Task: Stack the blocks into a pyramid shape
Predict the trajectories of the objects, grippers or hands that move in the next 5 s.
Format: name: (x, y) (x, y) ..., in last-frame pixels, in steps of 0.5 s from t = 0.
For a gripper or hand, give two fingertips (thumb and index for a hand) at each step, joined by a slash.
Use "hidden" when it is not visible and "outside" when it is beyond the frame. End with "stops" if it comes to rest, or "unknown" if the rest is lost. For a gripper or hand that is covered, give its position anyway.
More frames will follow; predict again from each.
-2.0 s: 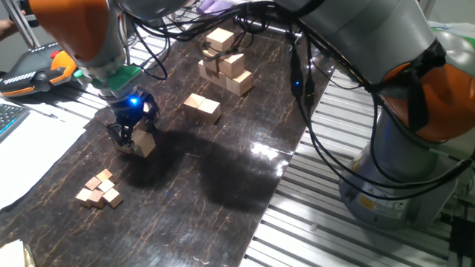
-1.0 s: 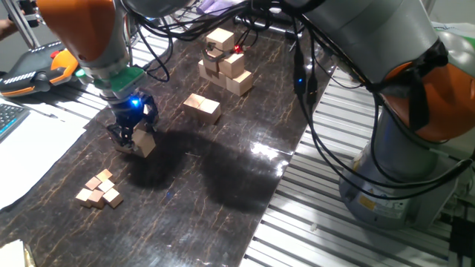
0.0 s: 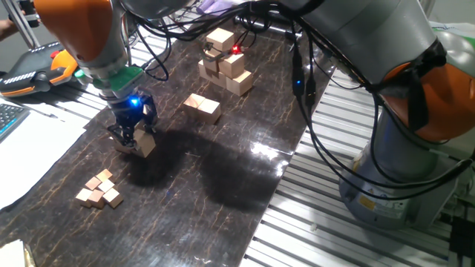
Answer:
wooden cube: (143, 144) (143, 144) (142, 136) (153, 120) (164, 104) (173, 93) (177, 91) (181, 95) (182, 97) stops
human hand: (15, 23)/(19, 27) (15, 23)/(19, 27) (13, 19)/(18, 23) (22, 11)/(28, 14) (31, 3)/(38, 6) (35, 0)/(42, 2) (36, 0)/(44, 3) (39, 0)/(47, 4) (40, 2)/(49, 6) stops
gripper: (135, 146)/(150, 132) (136, 147)/(149, 135) (136, 137)/(148, 124) (142, 117)/(154, 103) (156, 105)/(167, 93) (168, 95)/(178, 83) (171, 93)/(181, 81) (175, 96)/(185, 84) (178, 99)/(188, 88) (179, 101)/(189, 90) (180, 103)/(190, 92)

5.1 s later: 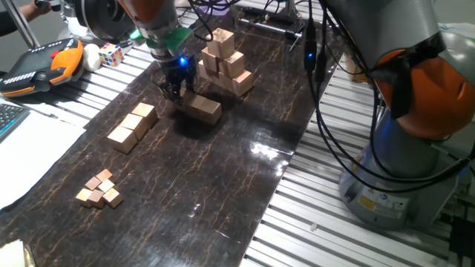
human hand: (42, 4)/(51, 9) (42, 5)/(52, 10) (42, 5)/(52, 10) (36, 1)/(44, 3) (25, 0)/(34, 2) (19, 1)/(27, 3) (14, 2)/(22, 5) (12, 2)/(19, 6) outside outside outside
gripper: (181, 103)/(190, 92) (182, 104)/(191, 93) (182, 105)/(192, 92) (175, 97)/(186, 85) (156, 92)/(169, 81) (139, 99)/(155, 88) (136, 102)/(151, 91) (138, 102)/(150, 92) (138, 102)/(150, 91) (127, 101)/(140, 90) (118, 104)/(132, 92)

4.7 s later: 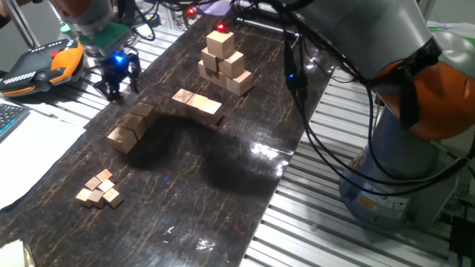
human hand: outside outside (9, 7)/(16, 11) (11, 7)/(19, 11) (18, 3)/(27, 5) (23, 4)/(34, 7) (25, 5)/(36, 8) stops
gripper: (123, 102)/(135, 91) (115, 104)/(131, 90) (116, 107)/(131, 93) (119, 109)/(133, 95) (120, 112)/(134, 97) (123, 115)/(137, 100) (127, 116)/(140, 102) (131, 116)/(144, 101) (134, 118)/(147, 103) (137, 117)/(149, 104) (139, 115)/(149, 104)

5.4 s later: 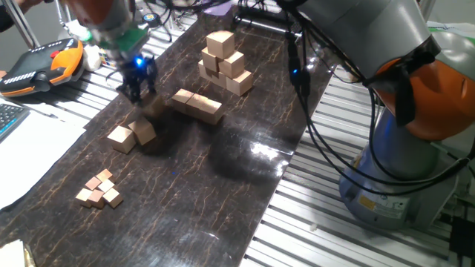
wooden cube: (152, 106) (166, 93) (166, 93) (167, 93) (176, 88) (194, 86) (201, 92) (202, 96) stops
human hand: (22, 0)/(32, 2) (25, 0)/(34, 1) (25, 0)/(34, 2) (23, 0)/(32, 2) (27, 0)/(36, 2) (37, 0)/(46, 3) (40, 1)/(50, 5) stops
gripper: (143, 103)/(153, 92) (157, 92)/(167, 81) (157, 92)/(167, 81) (157, 92)/(167, 80) (167, 86)/(176, 75) (185, 86)/(194, 74) (192, 92)/(201, 80) (194, 96)/(203, 84) stops

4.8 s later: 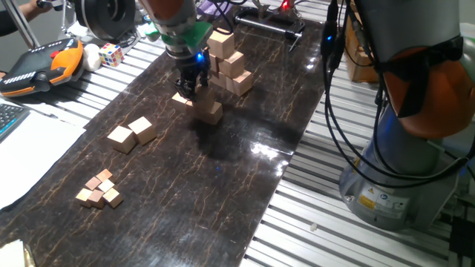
human hand: (42, 4)/(52, 8) (41, 1)/(50, 5) (31, 2)/(40, 6) (21, 2)/(30, 6) (18, 8)/(27, 11) (15, 13)/(23, 17) (13, 17)/(21, 21) stops
gripper: (194, 99)/(204, 85) (194, 95)/(204, 81) (183, 91)/(194, 78) (159, 95)/(172, 81) (145, 111)/(160, 97) (141, 125)/(158, 112) (137, 132)/(156, 118) stops

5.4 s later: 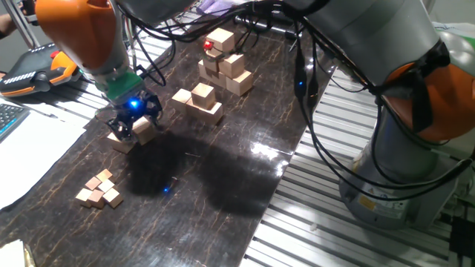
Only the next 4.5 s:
wooden cube: (142, 131) (143, 130) (145, 129) (145, 128) (150, 106) (160, 90) (171, 83) (179, 81) (184, 84) (186, 87)
human hand: (12, 19)/(19, 23) (11, 18)/(18, 22) (10, 16)/(17, 21) (10, 16)/(17, 21) (15, 5)/(23, 9) (22, 0)/(30, 3) (29, 0)/(37, 1) (33, 0)/(41, 1) (37, 0)/(45, 2) (38, 0)/(46, 3)
gripper: (134, 137)/(155, 123) (130, 136)/(151, 121) (133, 131)/(150, 119) (135, 130)/(150, 119) (139, 110)/(152, 98) (149, 92)/(159, 78) (167, 86)/(175, 73) (174, 84)/(182, 72) (176, 87)/(185, 75) (179, 91)/(188, 79)

